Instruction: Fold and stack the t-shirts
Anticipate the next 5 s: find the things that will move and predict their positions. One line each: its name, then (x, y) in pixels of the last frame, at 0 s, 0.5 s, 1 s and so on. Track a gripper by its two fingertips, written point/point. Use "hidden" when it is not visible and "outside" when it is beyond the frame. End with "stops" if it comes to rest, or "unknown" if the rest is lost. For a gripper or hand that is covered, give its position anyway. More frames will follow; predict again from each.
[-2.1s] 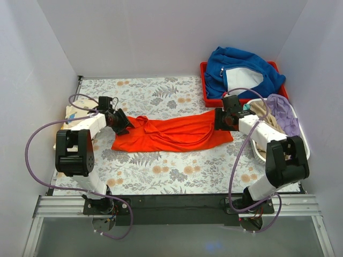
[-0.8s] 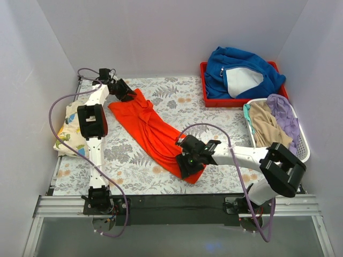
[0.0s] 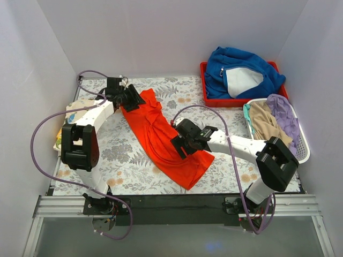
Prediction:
orange-red t-shirt: (163, 139) (163, 139) (159, 134) (155, 133) (155, 132) (156, 132) (156, 132) (156, 132) (159, 135) stops
robot's left gripper: (140, 107)/(146, 103) (141, 127)/(155, 120) (146, 107)/(160, 101) (147, 107)/(162, 103) (138, 124)/(153, 117) (139, 158)/(153, 148) (141, 173)/(155, 163) (142, 175)/(152, 168) (146, 176)/(150, 173) (142, 181)/(158, 174) (136, 188)/(152, 181)
robot's right gripper: (182, 155)/(193, 146) (181, 164)/(194, 155) (170, 177)/(181, 165) (163, 178)/(173, 165) (179, 147)/(193, 138) (178, 165)/(189, 159) (177, 174)/(187, 170) (179, 174)/(181, 173) (187, 179)/(187, 179) (188, 178)/(189, 178) (188, 176)/(188, 176)

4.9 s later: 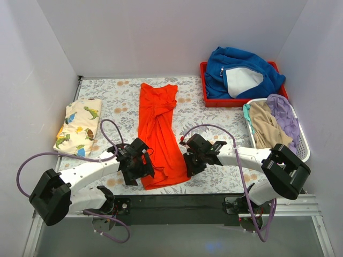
robot's left gripper: (137, 184)/(153, 177) (147, 185)/(148, 185) (142, 188)/(143, 188) (132, 185)/(144, 181) (125, 158)/(144, 147) (114, 153)/(131, 139) (115, 153)/(132, 139) (115, 153)/(133, 140) (116, 153)/(134, 140) (120, 150)/(138, 139) (134, 104)/(149, 95)
robot's right gripper: (188, 176)/(188, 176) (188, 176)/(188, 176) (194, 180)/(194, 180) (189, 170)/(199, 165) (164, 156)/(172, 151) (152, 157)/(159, 152) (147, 161)/(153, 156) (151, 160)/(151, 160) (158, 158)/(158, 158) (167, 160)/(175, 155) (181, 95)/(190, 94)

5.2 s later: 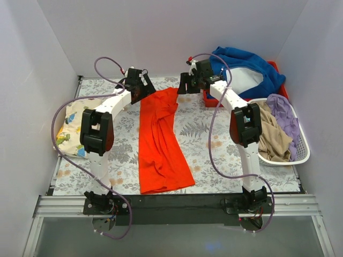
robot's left gripper: (139, 100)/(153, 92) (148, 92)/(161, 84) (148, 94)/(152, 92) (141, 97)/(142, 96) (130, 96)/(137, 92) (143, 97)/(148, 93) (168, 113)/(172, 110) (159, 101)/(164, 98) (147, 109)/(153, 107) (152, 115)/(157, 112) (164, 122)/(169, 119)
robot's right gripper: (177, 93)/(185, 93) (174, 99)/(181, 99) (176, 106)/(182, 106) (178, 109)/(184, 108) (175, 104)/(181, 104) (157, 111)/(163, 110) (181, 113)/(189, 112) (187, 123)/(195, 122) (186, 125)/(194, 123) (187, 128)/(194, 126) (188, 132)/(195, 131)

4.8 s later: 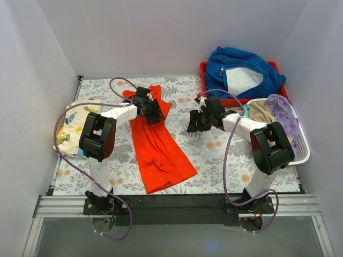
orange-red t-shirt: (154, 140) (154, 140) (154, 140) (154, 140) (158, 137) (162, 139) (163, 142) stops
robot's left gripper: (160, 122)/(165, 119) (149, 106)/(155, 103) (144, 100)/(149, 97) (144, 108)/(149, 105) (137, 108)/(142, 105) (137, 100)/(143, 97) (142, 97)/(147, 94) (142, 96)/(147, 93) (138, 96)/(143, 92) (142, 104)/(147, 101) (142, 106)/(147, 102)
robot's right gripper: (188, 131)/(195, 129) (185, 130)/(192, 129) (163, 143)/(169, 140) (153, 132)/(159, 128) (157, 128)/(163, 125) (164, 131)/(171, 128) (162, 140)/(168, 136) (163, 142)/(170, 138) (163, 89)/(171, 87) (160, 102)/(167, 100) (157, 104)/(162, 101)

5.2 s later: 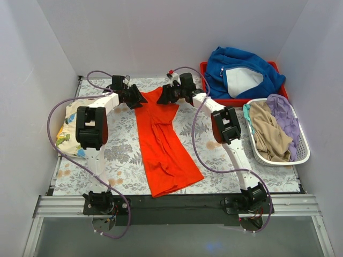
orange-red t-shirt: (162, 142) (162, 139) (161, 138) (161, 138) (161, 138) (161, 138) (164, 142) (167, 148) (167, 148) (166, 146) (164, 139)
robot's left gripper: (142, 106)/(147, 102) (142, 105)/(147, 101) (143, 103)/(148, 100) (145, 92)/(150, 89) (148, 95)/(154, 92) (150, 95)/(155, 92) (151, 97)/(156, 94) (152, 97)/(157, 94) (157, 92)/(162, 90) (164, 112)/(170, 112) (161, 98)/(169, 99)
robot's right gripper: (158, 103)/(164, 100) (163, 103)/(170, 100) (173, 100)/(181, 97) (178, 110)/(186, 106) (174, 134)/(181, 130) (172, 133)/(177, 130) (180, 145)/(180, 145) (184, 151)/(189, 148) (180, 132)/(186, 129) (187, 135)/(194, 132) (189, 145)/(195, 142)

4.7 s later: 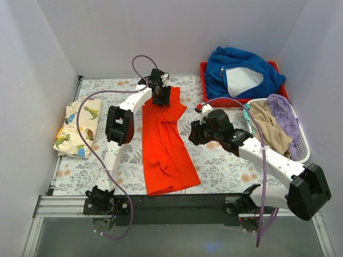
orange-red t-shirt: (165, 141) (164, 138) (164, 134) (163, 133) (163, 133) (163, 132) (164, 133) (164, 136) (165, 137) (163, 128) (163, 124)
robot's left gripper: (162, 106)/(169, 106) (161, 99)/(168, 100) (146, 120)/(155, 118) (144, 171)/(152, 166) (144, 185)/(153, 181) (147, 182)/(155, 178) (152, 178)/(153, 177) (146, 183)/(148, 182) (146, 174)/(147, 173) (138, 146)/(140, 145) (142, 130)/(143, 130)
robot's right gripper: (189, 138)/(195, 135) (189, 149)/(196, 146) (191, 156)/(198, 153) (194, 165)/(201, 162) (192, 169)/(199, 167) (189, 170)/(192, 169) (192, 171)/(192, 171) (191, 181)/(191, 181) (184, 168)/(184, 168) (184, 140)/(184, 140) (183, 129)/(183, 129)

